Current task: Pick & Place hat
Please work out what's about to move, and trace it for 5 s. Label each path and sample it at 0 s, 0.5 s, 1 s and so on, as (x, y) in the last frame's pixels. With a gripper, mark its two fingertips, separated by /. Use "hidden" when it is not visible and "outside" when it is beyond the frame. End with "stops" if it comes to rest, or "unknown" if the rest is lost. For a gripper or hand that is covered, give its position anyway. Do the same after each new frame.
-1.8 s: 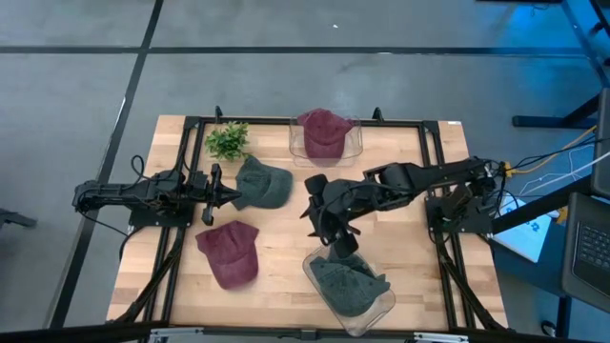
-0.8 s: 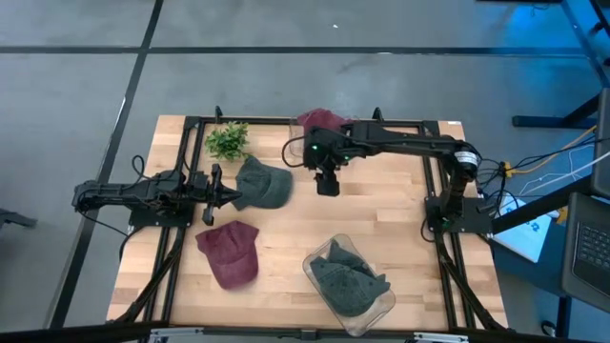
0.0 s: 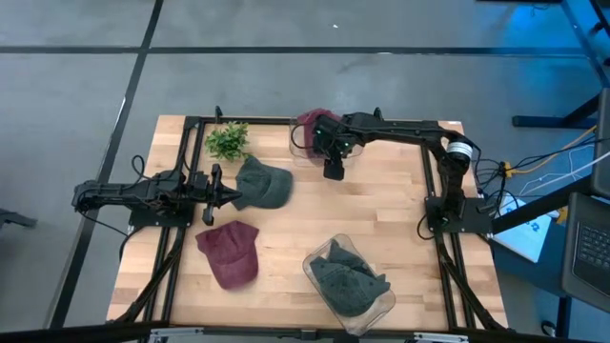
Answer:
clear plastic bin: (326, 140) (327, 142) (328, 164) (328, 188) (327, 191) stops
maroon cap: (325, 134) (326, 139) (330, 161) (330, 185) (328, 189) stops
robot's right gripper: (327, 164)/(329, 153) (328, 175)/(330, 165) (325, 197)/(326, 187) (324, 218)/(324, 209) (323, 231)/(321, 221) (326, 223)/(326, 211) (345, 207)/(344, 194) (364, 198)/(362, 184) (378, 193)/(375, 178) (403, 187)/(398, 171) (415, 190)/(410, 174)

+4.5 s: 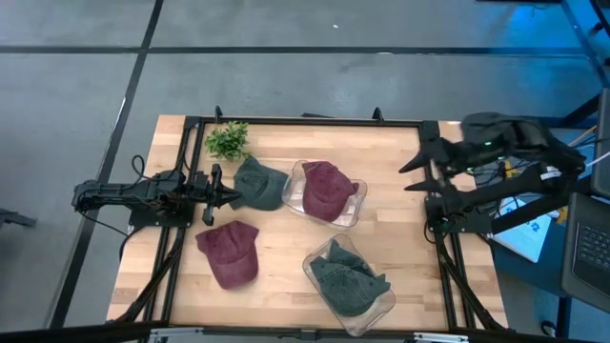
robot's right gripper: (403, 187)/(398, 171) (415, 190)/(410, 174) (423, 195)/(417, 180) (431, 197)/(426, 182) (438, 196)/(433, 182) (441, 185)/(436, 171) (431, 190)/(425, 175) (409, 186)/(405, 172) (393, 179)/(392, 168) (388, 190)/(386, 178) (383, 199)/(382, 187)

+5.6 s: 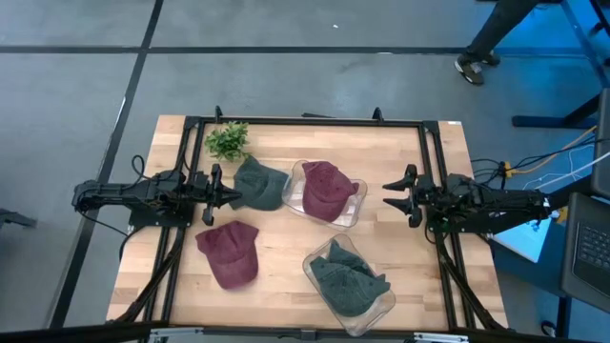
robot's left gripper: (242, 195)/(242, 196) (242, 195)/(242, 196) (241, 200)/(241, 201) (238, 201)/(238, 201) (237, 205)/(237, 205) (235, 228)/(235, 228) (243, 228)/(243, 228) (230, 227)/(230, 227) (213, 231)/(213, 231) (216, 225)/(216, 226) (213, 220)/(214, 228)

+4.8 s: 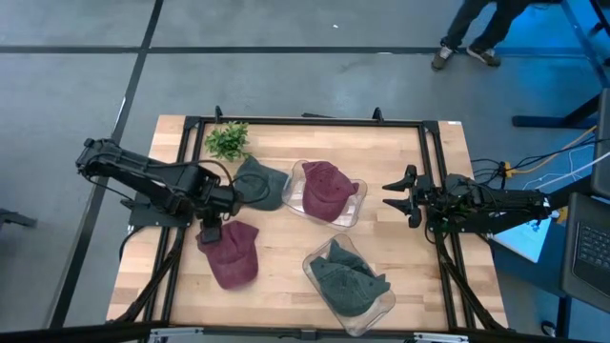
robot's left gripper: (214, 222)/(215, 227) (214, 220)/(215, 229) (219, 220)/(221, 228) (217, 225)/(220, 232) (217, 225)/(220, 231) (218, 224)/(221, 233) (219, 225)/(222, 235) (219, 226)/(221, 232) (220, 228)/(221, 230) (223, 229)/(224, 230) (226, 229)/(226, 231)

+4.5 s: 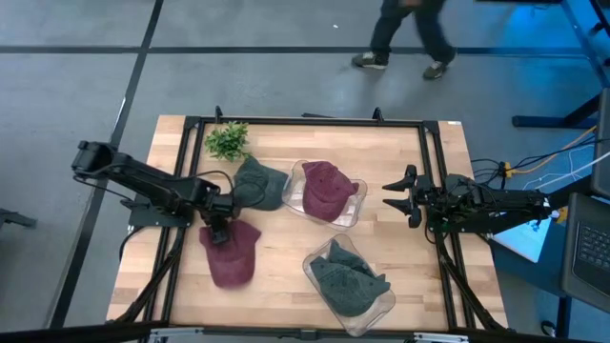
maroon cap: (230, 252) (232, 257) (240, 256) (249, 248) (257, 236) (262, 221) (262, 207) (263, 192) (275, 184) (290, 177) (307, 176)
robot's left gripper: (224, 229)/(224, 230) (226, 229)/(227, 231) (238, 227)/(238, 229) (245, 224)/(245, 226) (252, 223)/(252, 224) (256, 215)/(255, 216) (256, 200)/(256, 201) (255, 187)/(254, 188) (267, 176)/(267, 178) (282, 168)/(281, 170) (298, 160)/(297, 162)

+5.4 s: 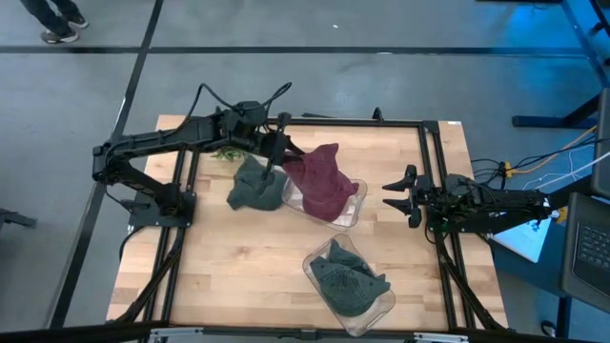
maroon cap: (314, 173) (321, 171) (328, 184) (327, 190) stops
robot's left gripper: (305, 156)/(305, 158) (314, 151)/(314, 154) (321, 162)/(320, 165) (321, 173)/(320, 175) (320, 179)/(319, 181) (324, 181)/(323, 183) (330, 179)/(328, 182) (331, 182)/(329, 185) (331, 176)/(328, 184) (332, 164)/(327, 176) (328, 159)/(324, 172)

